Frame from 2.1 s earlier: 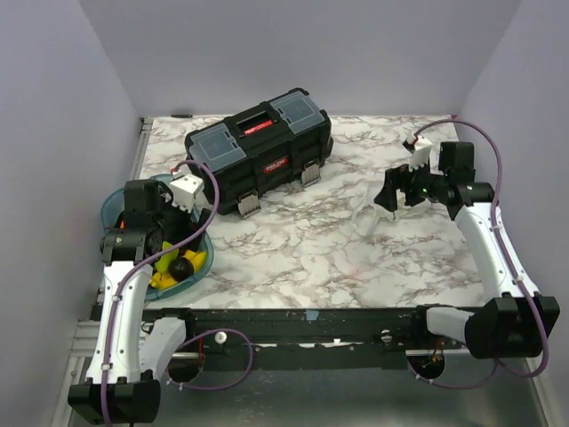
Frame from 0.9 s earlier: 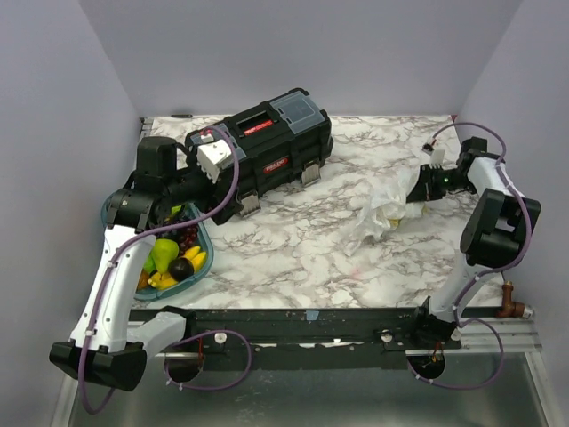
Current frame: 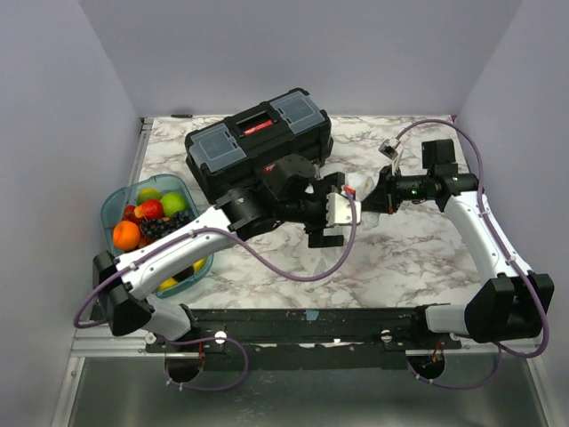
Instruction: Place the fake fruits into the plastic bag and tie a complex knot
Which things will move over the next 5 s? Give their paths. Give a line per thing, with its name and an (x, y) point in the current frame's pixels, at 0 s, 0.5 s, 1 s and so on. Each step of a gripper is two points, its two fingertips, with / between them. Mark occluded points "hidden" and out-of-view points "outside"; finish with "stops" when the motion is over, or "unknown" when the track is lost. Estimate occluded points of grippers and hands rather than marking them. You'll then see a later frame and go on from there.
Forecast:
white lemon-print plastic bag: (349, 216) (342, 223) (336, 221) (340, 215) (339, 213) (338, 211) (339, 220) (325, 228) (295, 227) (286, 233) (266, 243)
robot's left gripper: (344, 199)/(343, 237) (306, 243)/(306, 243) (280, 229)/(280, 231) (315, 212)/(315, 246) (322, 217)/(325, 237) (302, 214)/(302, 214) (254, 219)/(254, 219) (290, 165)/(299, 206) (356, 171)/(371, 203) (301, 193)/(301, 193) (262, 258)/(262, 258)
robot's right gripper: (358, 206)/(358, 206) (365, 202)/(366, 202) (379, 199)/(379, 199) (377, 201)/(377, 201) (377, 200)/(377, 200) (378, 200)/(378, 200) (397, 202)/(397, 202) (383, 200)/(383, 199) (359, 192)/(359, 192) (354, 222)/(368, 198) (347, 241)/(350, 212)

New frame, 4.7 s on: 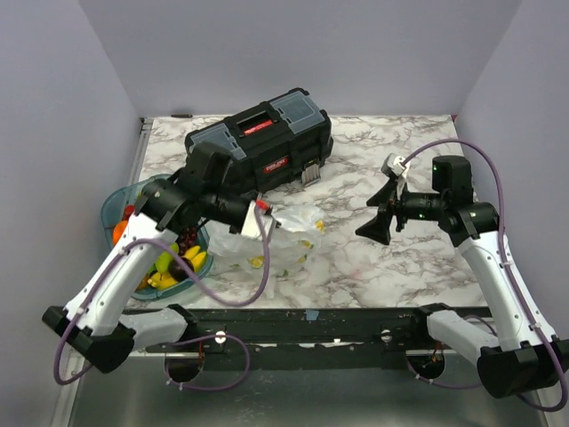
white lemon-print plastic bag: (269, 242) (264, 243) (263, 244) (263, 244) (262, 243) (264, 229) (279, 225) (311, 239) (314, 237) (316, 232) (316, 221)
robot's left gripper: (281, 225)/(281, 225) (265, 250)/(265, 250) (264, 249)/(264, 249) (263, 251)/(263, 251) (263, 250)/(263, 250) (240, 221)/(240, 221) (255, 205)/(255, 205) (289, 204)/(289, 204) (301, 182)/(300, 189) (251, 185)/(259, 220) (252, 214)/(252, 214)
robot's right gripper: (356, 230)/(366, 203) (329, 266)/(327, 235) (310, 261)/(310, 225) (304, 249)/(303, 225) (296, 246)/(295, 229) (339, 214)/(339, 213) (351, 215)/(355, 181) (310, 208)/(310, 170) (296, 214)/(296, 214) (316, 210)/(316, 209) (338, 189)/(338, 188)

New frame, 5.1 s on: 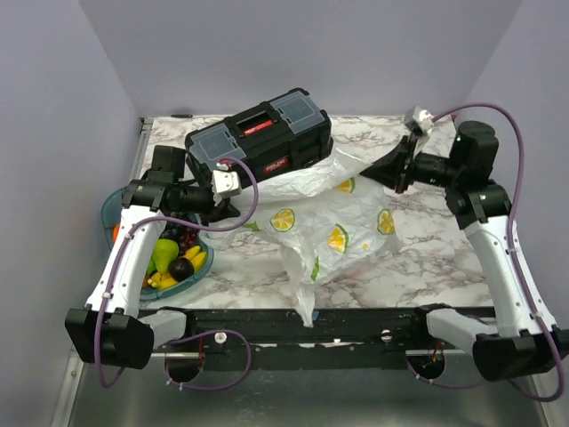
white lemon-print plastic bag: (316, 219) (328, 197) (333, 192) (333, 199) (335, 190) (336, 187) (337, 188) (338, 211) (313, 212) (317, 198) (318, 183)
robot's left gripper: (242, 213)/(242, 213) (285, 180)/(285, 180) (259, 150)/(278, 170) (291, 213)/(296, 247) (307, 220)/(315, 248) (321, 230)/(326, 257) (329, 257)/(329, 257) (355, 184)/(355, 184) (303, 148)/(303, 148) (298, 137)/(298, 137) (292, 131)/(292, 131)
robot's right gripper: (360, 170)/(361, 170) (375, 186)/(376, 185) (417, 187)/(438, 188) (386, 208)/(402, 206) (375, 200)/(388, 197) (376, 200)/(385, 200) (385, 192)/(396, 193) (410, 158)/(428, 149) (381, 208)/(394, 183) (363, 219)/(375, 186) (371, 212)/(383, 177)

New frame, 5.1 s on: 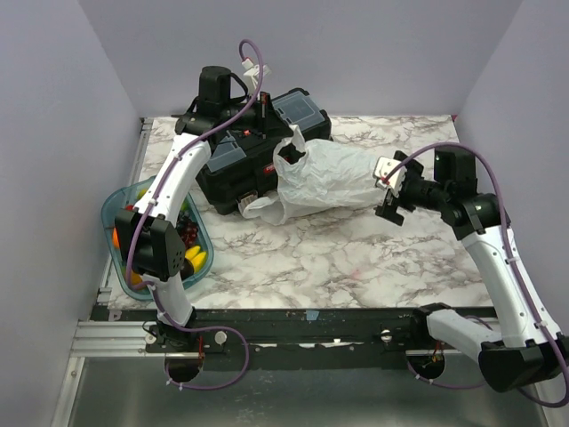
white lemon-print plastic bag: (318, 180) (317, 180) (313, 181) (311, 182) (324, 197) (334, 215) (323, 220) (327, 216) (331, 214) (338, 224) (334, 226)
robot's left gripper: (292, 131)/(292, 131) (291, 131)/(291, 131) (281, 130)/(281, 130) (245, 131)/(245, 131) (295, 170)/(296, 170) (286, 229)/(286, 261) (269, 233)/(271, 264) (264, 225)/(264, 225) (280, 197)/(280, 198) (290, 198)/(290, 198) (291, 195)/(291, 195)
robot's right gripper: (374, 207)/(386, 172) (380, 203)/(384, 167) (378, 189)/(378, 189) (397, 190)/(397, 190) (399, 207)/(408, 177) (372, 215)/(382, 192) (358, 237)/(371, 217) (366, 241)/(376, 222) (376, 203)/(391, 177) (330, 189)/(341, 156) (307, 197)/(324, 166)

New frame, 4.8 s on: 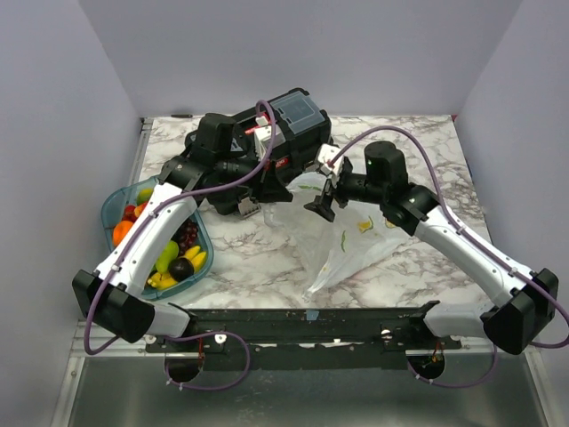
white lemon-print plastic bag: (339, 230) (326, 221) (333, 217) (317, 223) (311, 227) (311, 228) (311, 228) (308, 227) (315, 231) (318, 231) (318, 236)
fake orange: (126, 235) (126, 235) (126, 235) (126, 235) (126, 235) (126, 235) (126, 226) (192, 178) (267, 213) hidden hidden
robot's left gripper: (293, 197)/(293, 197) (283, 187)/(283, 187) (276, 161)/(281, 164) (205, 144)/(229, 162) (128, 212)/(160, 219) (112, 227)/(141, 233) (123, 236)/(137, 238) (182, 182)/(196, 193) (295, 216)/(296, 234) (290, 222)/(290, 243) (285, 203)/(287, 235)
robot's right gripper: (303, 206)/(314, 172) (340, 218)/(355, 197) (338, 213)/(338, 212) (342, 224)/(342, 223) (340, 224)/(340, 224) (339, 225)/(339, 224) (339, 225)/(339, 224) (334, 225)/(335, 225) (328, 226)/(328, 225) (322, 228)/(322, 228) (325, 232)/(325, 232)

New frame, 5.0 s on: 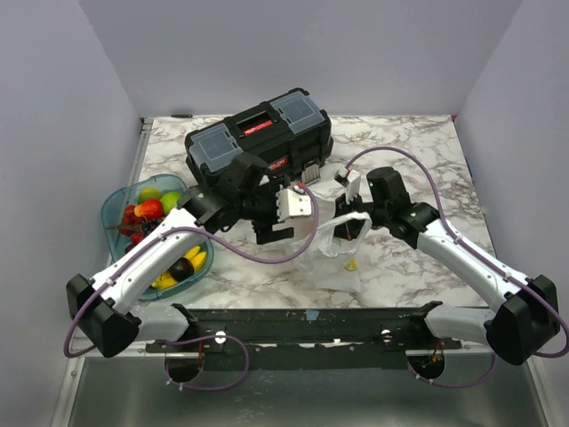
white lemon-print plastic bag: (318, 236) (308, 233) (304, 232) (304, 233) (304, 233) (306, 234) (308, 235) (309, 238) (308, 239) (314, 243) (313, 243)
bunch of black fake grapes: (164, 226) (164, 226) (164, 226) (161, 225) (155, 213) (210, 212) (265, 213) (279, 227) (294, 230) hidden (300, 231)
robot's left gripper: (285, 203)/(287, 236) (203, 173)/(225, 195) (165, 210)/(184, 230) (160, 217)/(172, 233) (161, 212)/(162, 213) (185, 180)/(185, 181) (271, 213)/(271, 214) (283, 219)/(283, 220) (302, 227)/(302, 228) (307, 213)/(303, 233) (300, 208)/(295, 237)

